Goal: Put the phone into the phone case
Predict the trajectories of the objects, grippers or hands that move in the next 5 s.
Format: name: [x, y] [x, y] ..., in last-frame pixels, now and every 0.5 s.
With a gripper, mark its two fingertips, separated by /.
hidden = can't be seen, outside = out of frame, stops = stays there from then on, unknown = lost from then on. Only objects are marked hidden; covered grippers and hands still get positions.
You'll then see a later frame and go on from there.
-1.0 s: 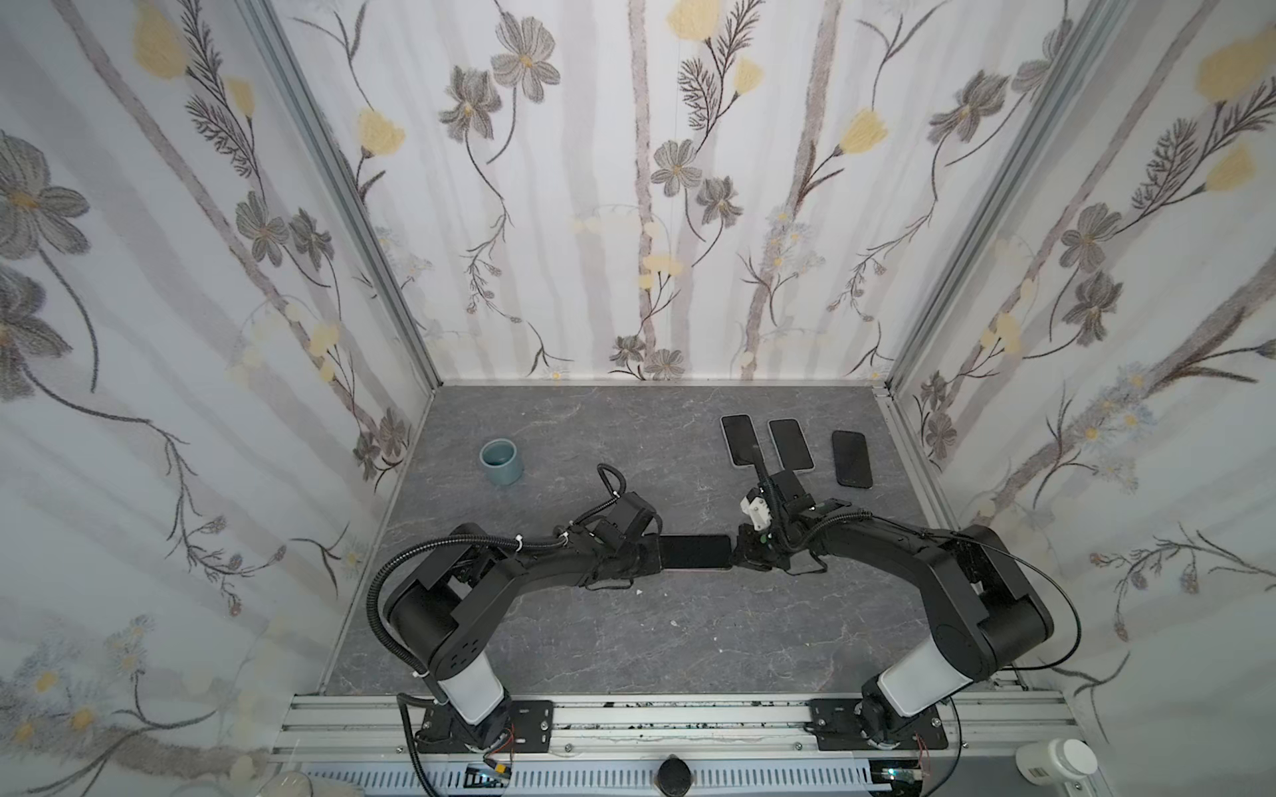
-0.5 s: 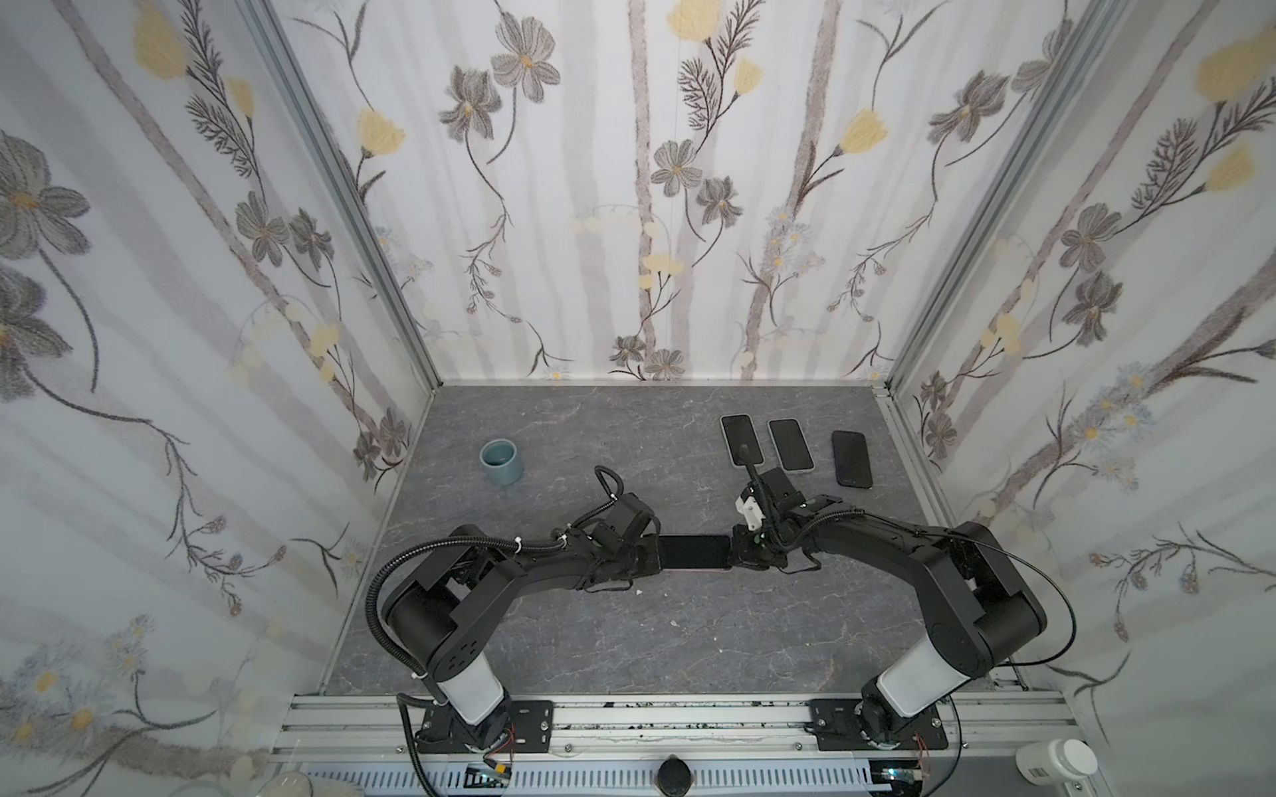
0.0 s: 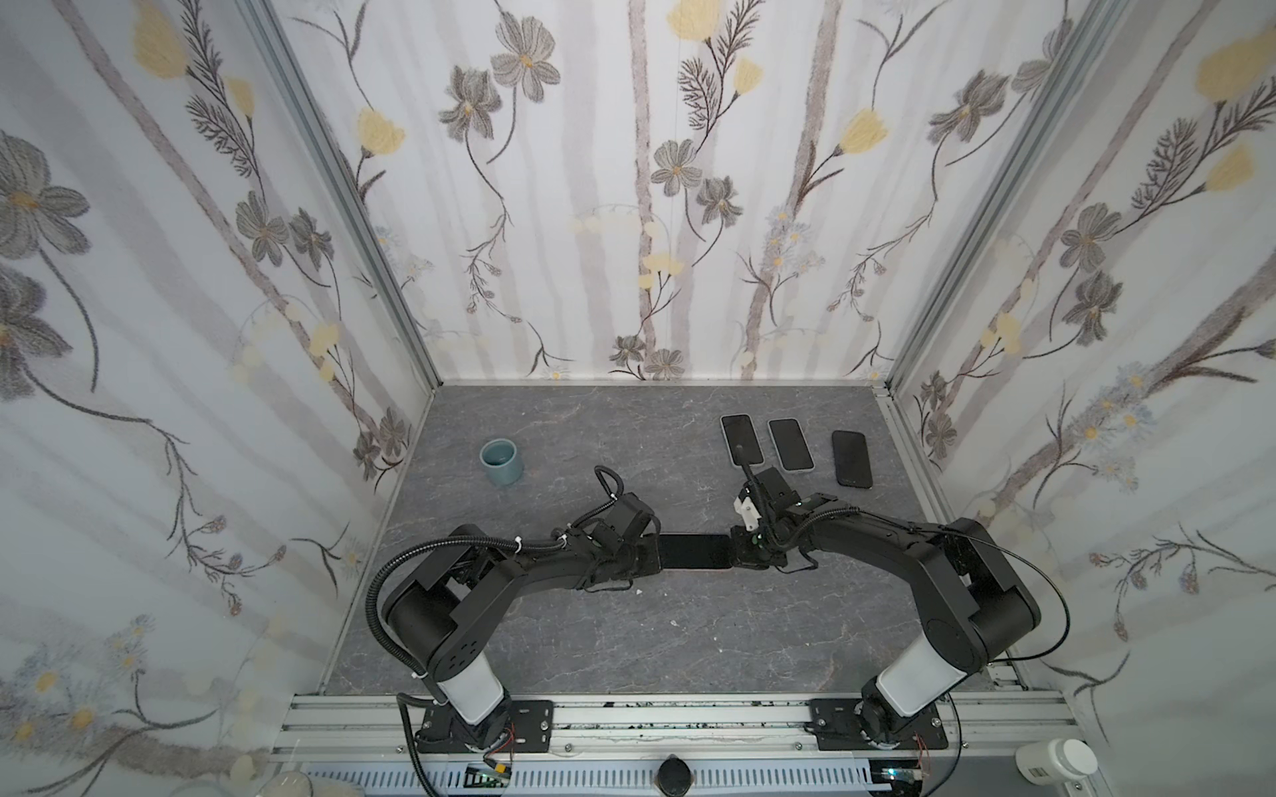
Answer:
robot's left gripper: [655, 564]/[665, 562] [655, 560]/[665, 558] [649, 532]/[661, 529] [654, 528]/[670, 525] [650, 550]/[665, 546] [654, 552]/[668, 550] [654, 553]/[668, 550] [654, 507]/[669, 506] [623, 487]/[643, 498] [621, 547]/[640, 594] [628, 558]/[641, 617]
robot's right gripper: [733, 570]/[735, 570] [731, 545]/[736, 545] [736, 509]/[748, 508] [743, 507]/[760, 505] [728, 541]/[738, 541] [728, 547]/[732, 547] [724, 549]/[730, 549] [712, 493]/[723, 490] [707, 486]/[737, 450] [703, 566]/[708, 514] [700, 571]/[703, 524]

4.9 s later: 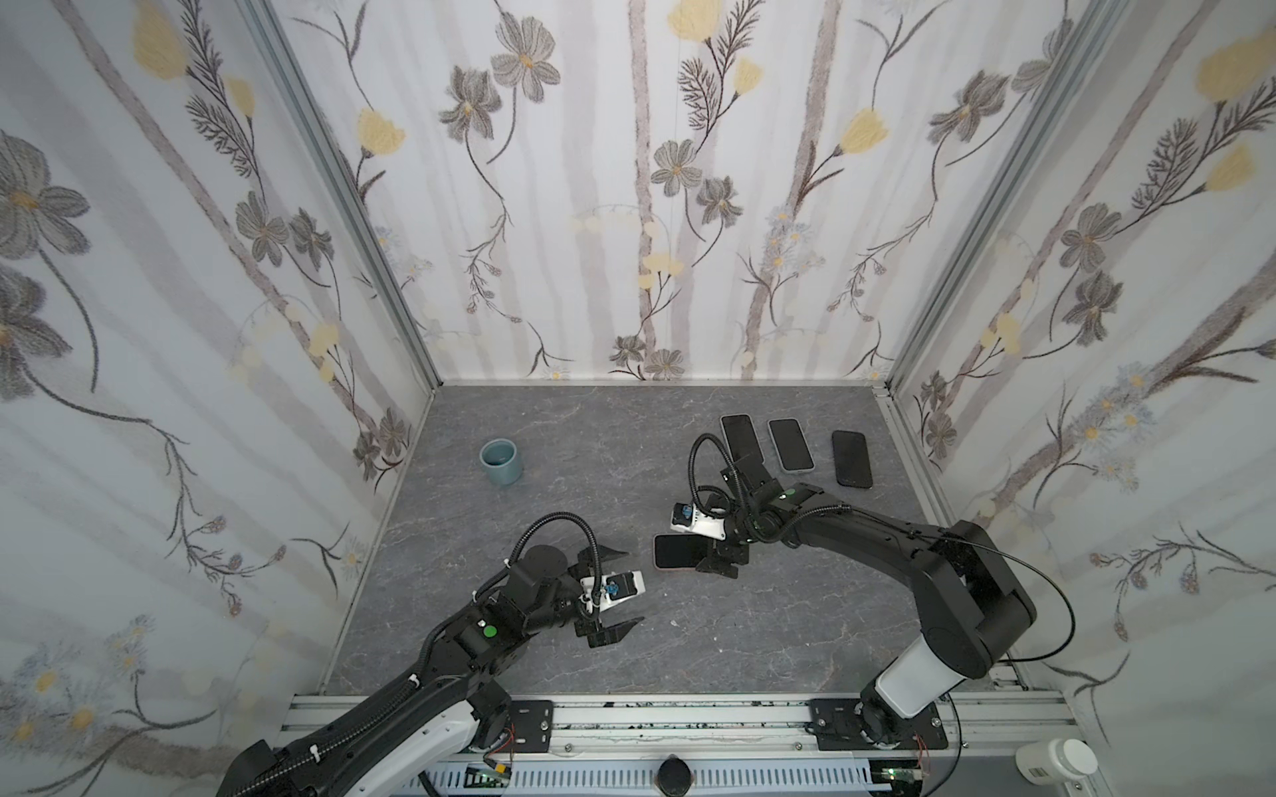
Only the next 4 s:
black phone in pink case: [692, 550] [692, 552] [682, 523] [677, 471] [683, 448] stops
robot's left gripper: [628, 558]/[641, 617] [626, 564]/[640, 622] [623, 557]/[639, 615] [620, 553]/[638, 610] [619, 548]/[638, 605] [570, 495]/[618, 530] [464, 498]/[518, 481] [461, 521]/[512, 506] [462, 491]/[512, 475]
robot's right gripper: [699, 568]/[702, 521] [704, 577]/[708, 533] [685, 542]/[697, 516] [669, 479]/[696, 471] [672, 452]/[704, 452] [675, 423]/[720, 422] [796, 461]/[847, 463] [815, 488]/[864, 489] [826, 485]/[875, 490]

